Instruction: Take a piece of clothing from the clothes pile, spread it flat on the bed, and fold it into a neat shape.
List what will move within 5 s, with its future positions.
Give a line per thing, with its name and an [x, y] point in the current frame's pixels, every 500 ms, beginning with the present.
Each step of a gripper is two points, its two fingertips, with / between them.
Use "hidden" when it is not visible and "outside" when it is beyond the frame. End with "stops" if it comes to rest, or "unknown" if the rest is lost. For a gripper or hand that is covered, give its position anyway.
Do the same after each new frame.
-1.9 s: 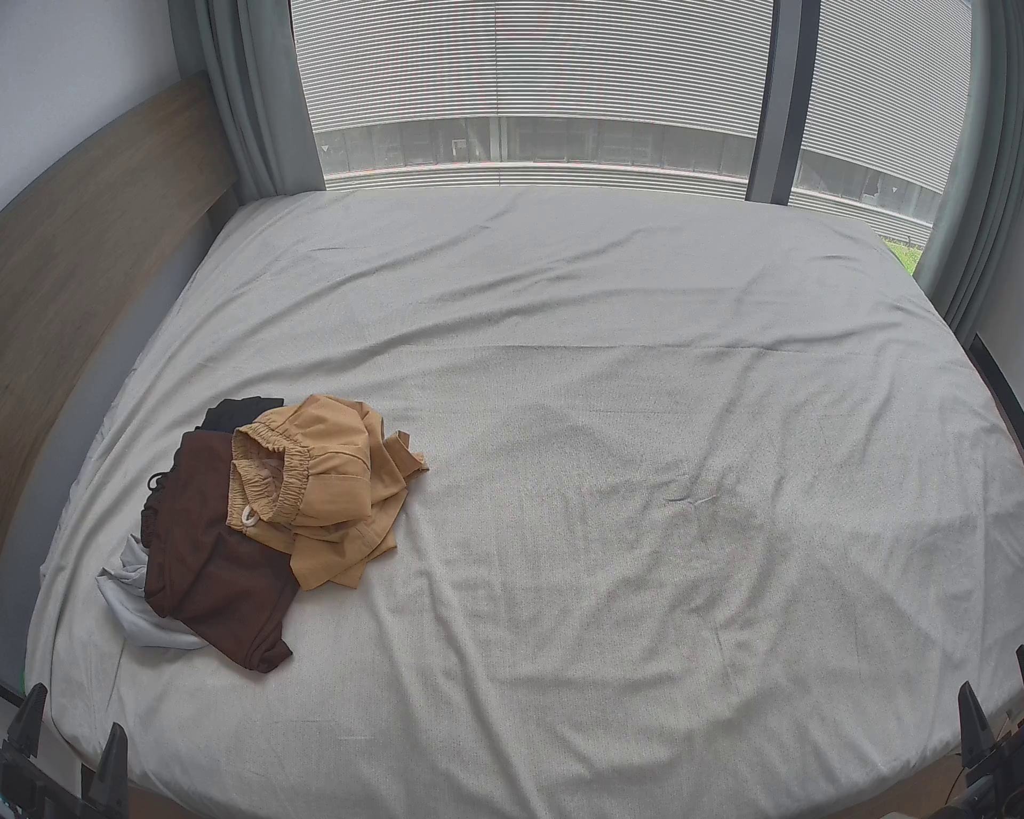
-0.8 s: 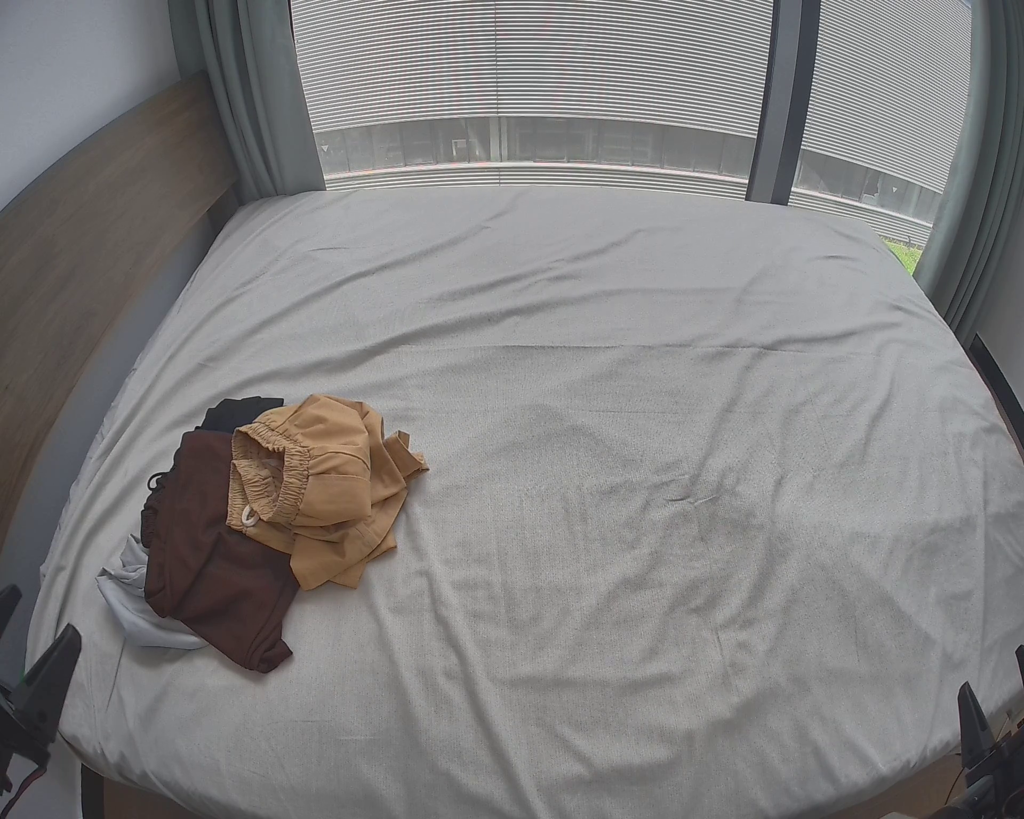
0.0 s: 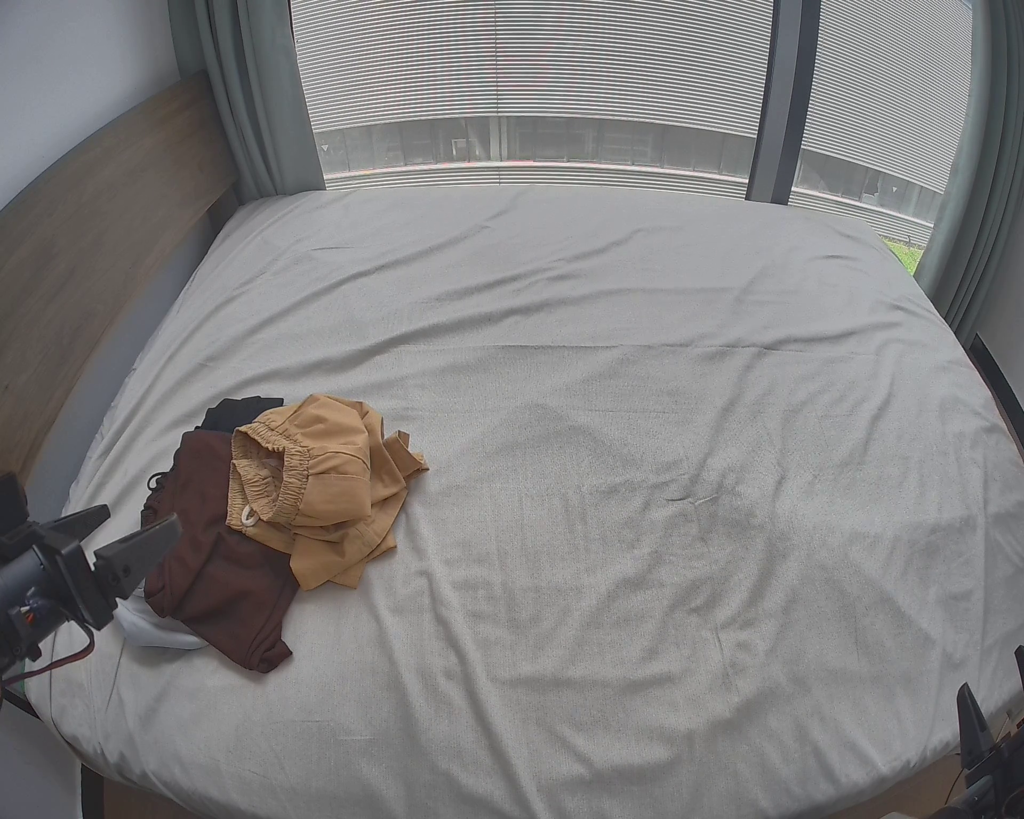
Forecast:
robot's left gripper: [106, 507]/[171, 519] [157, 480]/[223, 475] [188, 479]/[253, 470] [228, 482]/[291, 471] [252, 470]/[312, 459] [273, 469]/[330, 456] [291, 472]/[347, 460] [309, 470]/[365, 458] [309, 471]/[362, 458] [335, 460]/[338, 459] [343, 451]/[346, 449]

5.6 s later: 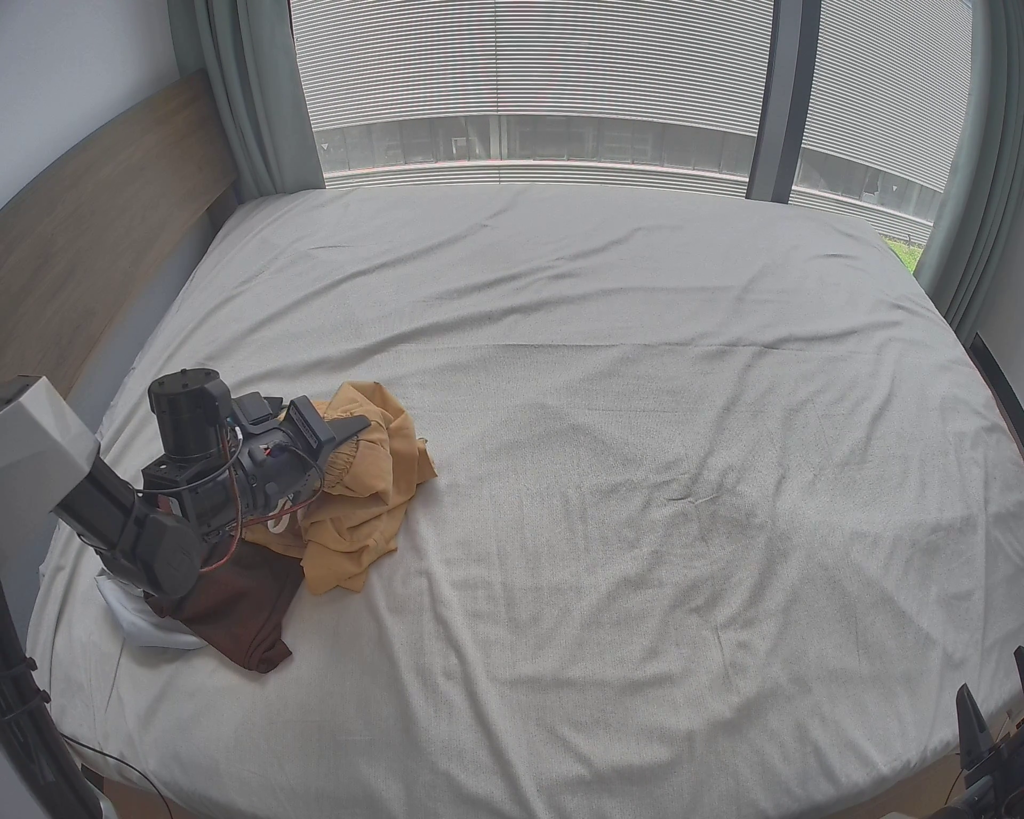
tan drawstring shorts: [341, 486] [363, 479] [386, 472] [431, 486] [487, 496] [548, 495] [613, 496] [673, 469] [666, 486] [619, 508] [584, 511]
robot's left gripper: [364, 424]/[366, 421] [368, 381]/[369, 376] [376, 317]/[374, 311] [391, 281]/[388, 274] [477, 287]/[473, 279] [583, 256]/[580, 247] [666, 233]/[662, 223] [735, 200]/[732, 190] [698, 241]/[696, 234] [595, 334]/[595, 329] [508, 334]/[508, 330]

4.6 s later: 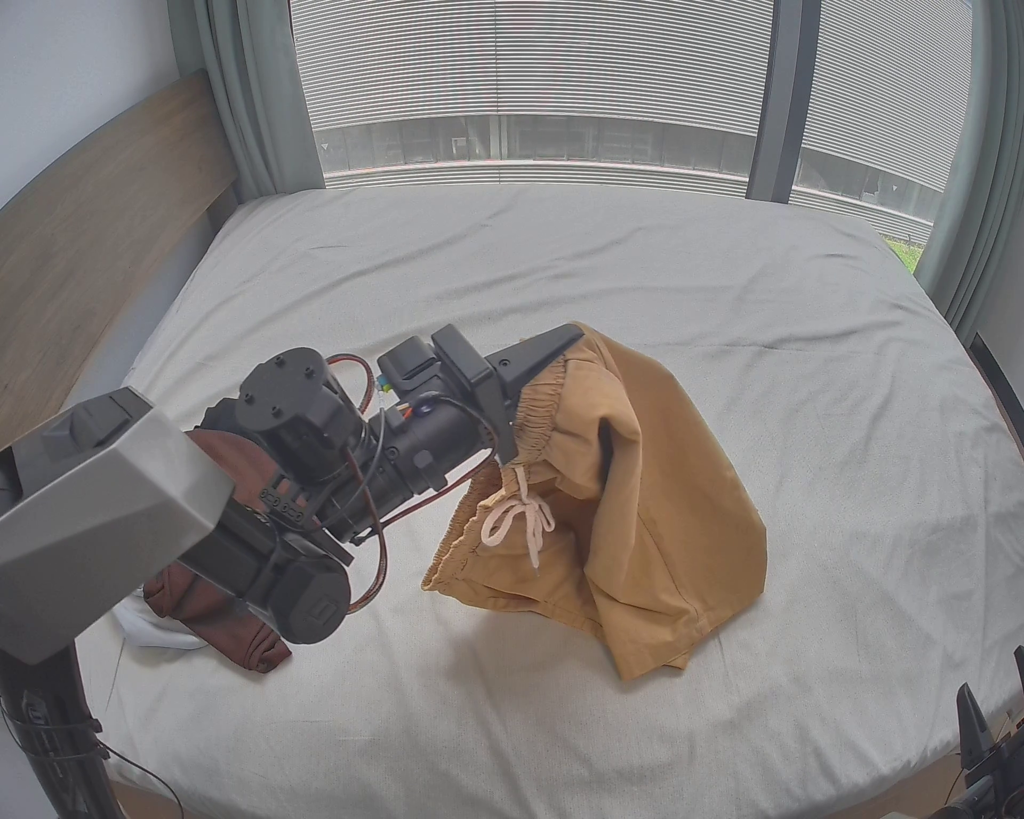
tan drawstring shorts: [610, 512] [579, 511] [556, 513] [535, 521] [515, 535] [499, 547] [499, 547] [501, 547] [503, 552] stops
robot's left gripper: [574, 335]/[574, 330] [496, 336]/[496, 331] [442, 355]/[443, 351] [393, 364]/[393, 360] [396, 379]/[397, 375] [399, 382]/[400, 379] [401, 384]/[401, 381] [408, 387]/[409, 384] [420, 400]/[421, 398] [427, 407]/[428, 405] [426, 408]/[427, 405]
robot's right gripper: [968, 681]/[1020, 646] [967, 681]/[1019, 647] [968, 680]/[1020, 645] [967, 681]/[1020, 646] [968, 680]/[1020, 645] outside outside [899, 407]/[905, 425] [778, 451]/[810, 469] [706, 520]/[744, 537] [655, 569]/[697, 582]

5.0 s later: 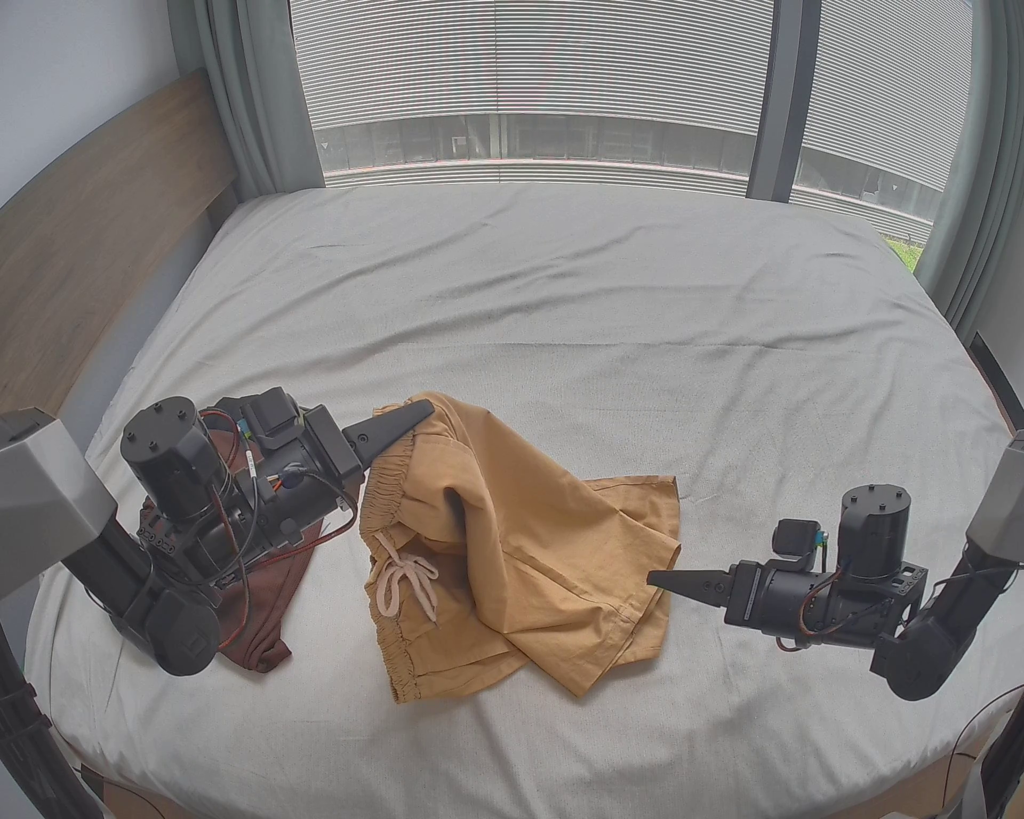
tan drawstring shorts: [506, 555] [506, 555] [506, 555] [506, 555] [506, 555] [506, 555] [506, 555] [508, 553] [514, 544] [530, 536] [552, 533]
robot's left gripper: [426, 408]/[427, 405] [425, 408]/[426, 406] [425, 407]/[426, 405] [425, 408]/[426, 406] [425, 409]/[426, 406] [426, 409]/[428, 407] [427, 410]/[428, 407] [427, 410]/[428, 407] [425, 395]/[426, 393] [419, 406]/[420, 404] [427, 433]/[429, 432]
robot's right gripper: [652, 572]/[695, 585] [621, 586]/[664, 603] [604, 595]/[649, 614] [596, 597]/[642, 619] [582, 590]/[625, 616] [569, 571]/[609, 598] [556, 569]/[595, 595] [578, 582]/[581, 584] [621, 528]/[622, 530] [688, 477]/[689, 479] [745, 430]/[746, 432]

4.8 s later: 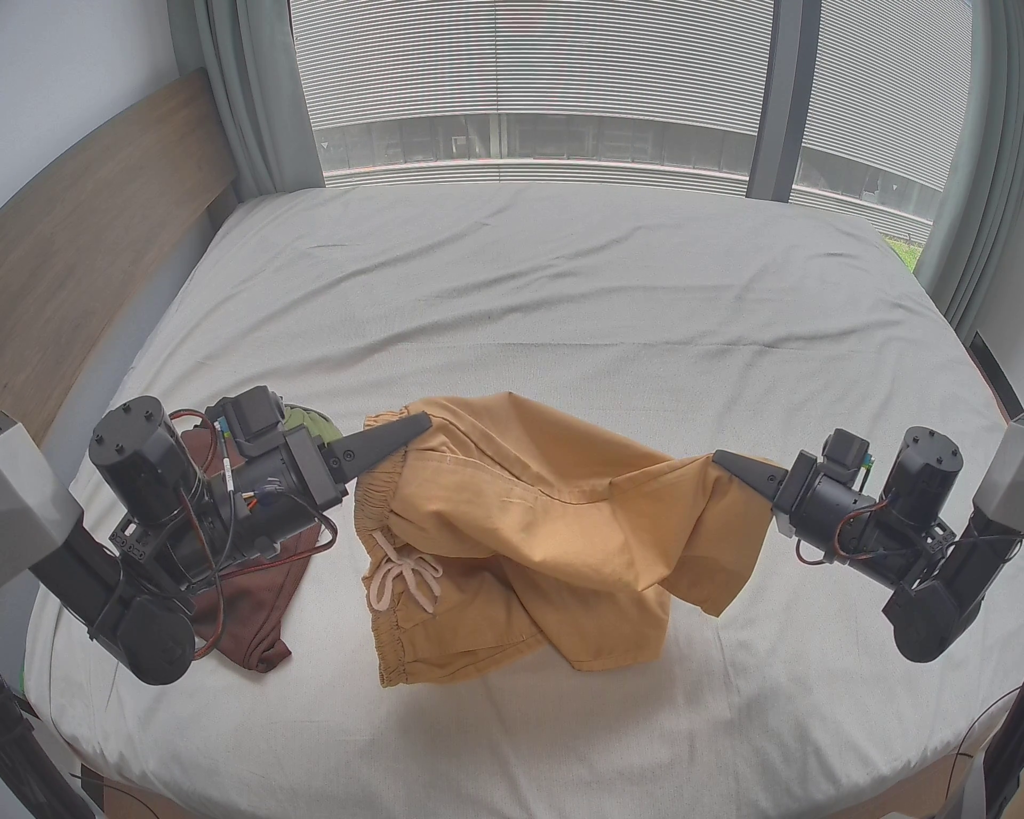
tan drawstring shorts: [544, 536] [561, 529] [572, 521] [577, 511] [578, 502] [578, 497] [578, 496] [575, 492] [564, 485] [556, 473] [549, 469]
robot's left gripper: [422, 419]/[424, 418] [432, 438]/[434, 438] [422, 431]/[424, 432] [392, 409]/[395, 409] [377, 397]/[379, 397] [370, 387]/[372, 386] [366, 385]/[369, 384] [361, 380]/[364, 379] [358, 363]/[360, 362] [366, 332]/[369, 331] [370, 324]/[372, 322]
robot's right gripper: [717, 454]/[717, 455] [764, 413]/[764, 415] [787, 393]/[788, 395] [813, 380]/[813, 381] [822, 383]/[822, 385] [827, 384]/[827, 386] [835, 382]/[835, 383] [837, 381]/[837, 383] [810, 374]/[810, 376] [779, 352]/[779, 354] [759, 348]/[760, 349]

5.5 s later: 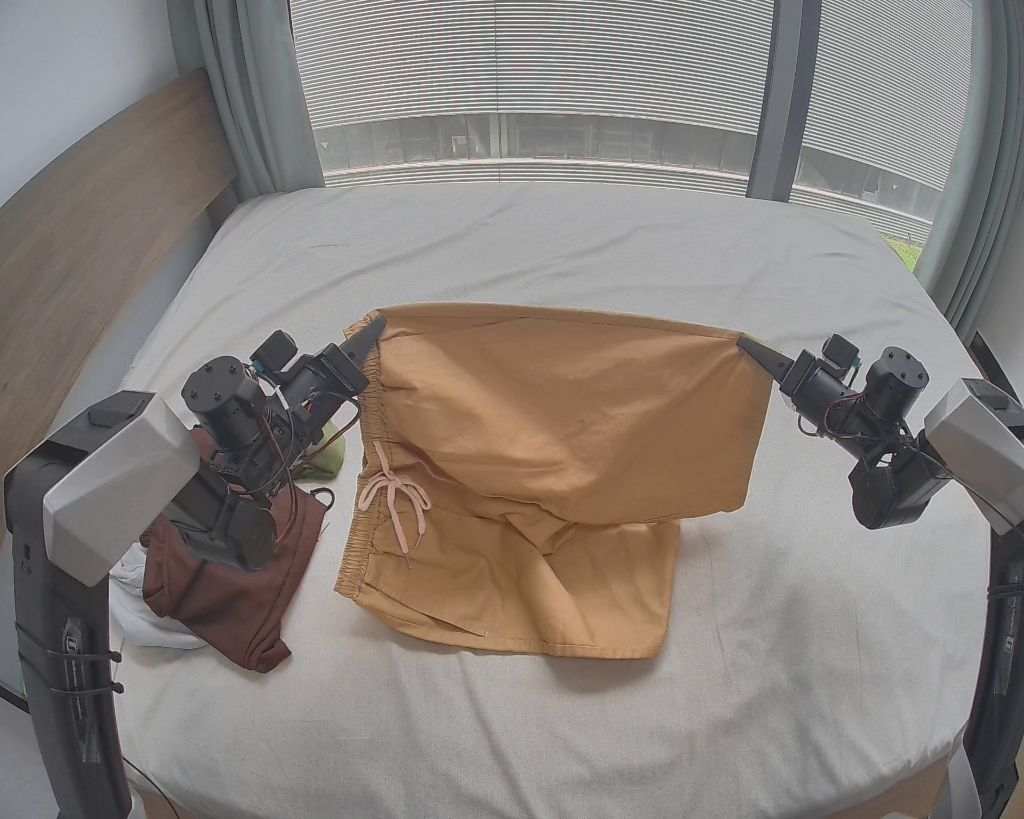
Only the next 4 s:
tan drawstring shorts: [541, 467] [536, 473] [532, 478] [525, 493] [518, 511] stops
robot's left gripper: [375, 322]/[377, 320] [367, 325]/[369, 324] [370, 325]/[373, 324] [369, 344]/[403, 320] [360, 370]/[403, 344] [341, 370]/[391, 345] [383, 400]/[431, 386] [410, 451]/[457, 441] [416, 456]/[464, 447]
robot's right gripper: [744, 340]/[744, 341] [732, 335]/[733, 336] [729, 334]/[729, 335] [730, 321]/[747, 338] [743, 355]/[762, 369] [736, 406]/[759, 414] [716, 453]/[741, 462] [676, 507]/[703, 511] [658, 524]/[686, 527]

